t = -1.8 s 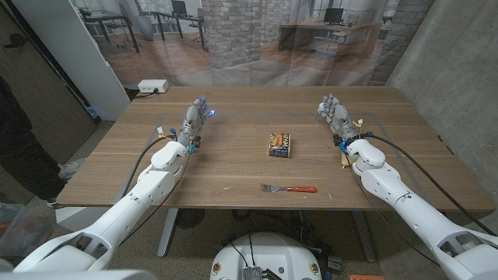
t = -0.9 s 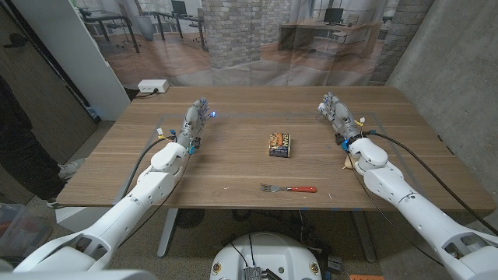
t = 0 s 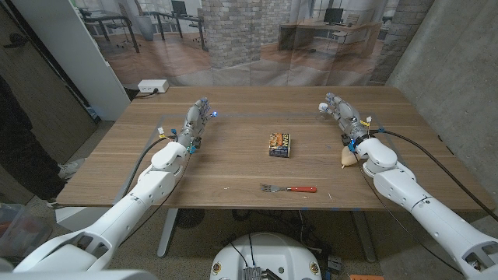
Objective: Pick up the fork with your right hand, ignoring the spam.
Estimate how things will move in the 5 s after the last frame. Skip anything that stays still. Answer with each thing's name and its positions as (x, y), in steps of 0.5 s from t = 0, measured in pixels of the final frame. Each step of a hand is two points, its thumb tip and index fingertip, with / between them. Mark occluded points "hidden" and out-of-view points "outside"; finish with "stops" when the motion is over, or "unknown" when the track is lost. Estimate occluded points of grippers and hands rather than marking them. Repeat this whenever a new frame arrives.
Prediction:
right robot hand: (324, 109)/(327, 96) (324, 108)/(326, 95) (325, 106)/(326, 93) (327, 103)/(327, 91) (328, 100)/(328, 91) (328, 97)/(329, 90) (328, 99)/(329, 91) (326, 104)/(330, 94) (325, 110)/(331, 97) (326, 116)/(331, 102) (328, 123)/(331, 107)

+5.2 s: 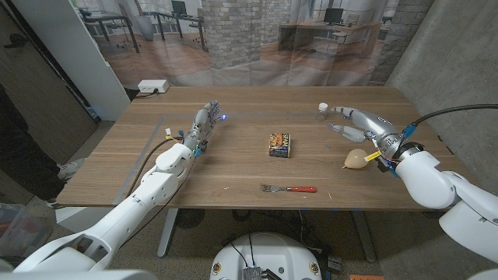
right robot hand: (328, 126)/(331, 110) (330, 133)/(331, 115) (329, 141)/(332, 121) (328, 147)/(333, 128) (328, 153)/(331, 133) (328, 159)/(327, 137) (329, 165)/(325, 141) (328, 171)/(323, 145) (325, 177)/(320, 150) (322, 181)/(318, 155) (319, 183)/(315, 157)

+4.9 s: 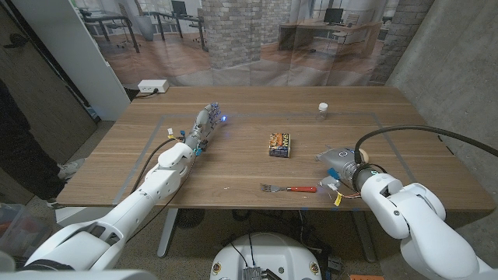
left robot hand: (224, 118)/(216, 103) (224, 118)/(216, 103) (224, 118)/(216, 103) (223, 118)/(216, 103) (224, 116)/(217, 101) (225, 113)/(217, 98) (224, 111)/(217, 96) stops
right robot hand: (320, 183)/(316, 157) (317, 185)/(314, 159) (316, 186)/(311, 161) (314, 187)/(309, 163) (313, 189)/(308, 166) (310, 191)/(307, 168) (309, 192)/(306, 170) (309, 193)/(305, 172) (309, 194)/(305, 175) (310, 194)/(306, 178) (310, 194)/(307, 182)

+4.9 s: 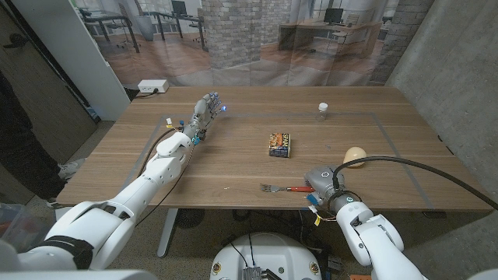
fork with red handle: (289, 189) (288, 189) (288, 189) (288, 189) (288, 188) (289, 186) (292, 189) (293, 187) (293, 180) (293, 173) (293, 167)
right robot hand: (310, 194)/(307, 181) (309, 194)/(307, 184) (308, 194)/(307, 185) (308, 194)/(306, 186) (309, 192)/(307, 185) (311, 189)/(308, 181) (312, 184)/(309, 176) (314, 179)/(310, 170) (314, 172)/(311, 164) (315, 166)/(312, 157) (315, 159)/(312, 151)

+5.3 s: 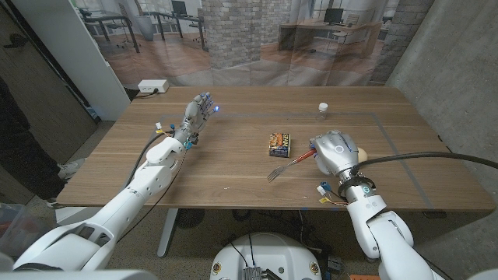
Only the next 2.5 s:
fork with red handle: (293, 163) (294, 156) (293, 149) (292, 142) (292, 138) (291, 134)
right robot hand: (315, 156)/(313, 147) (316, 149)/(314, 140) (316, 142)/(314, 134) (315, 134)/(313, 126) (315, 130)/(313, 122) (314, 126)/(312, 118)

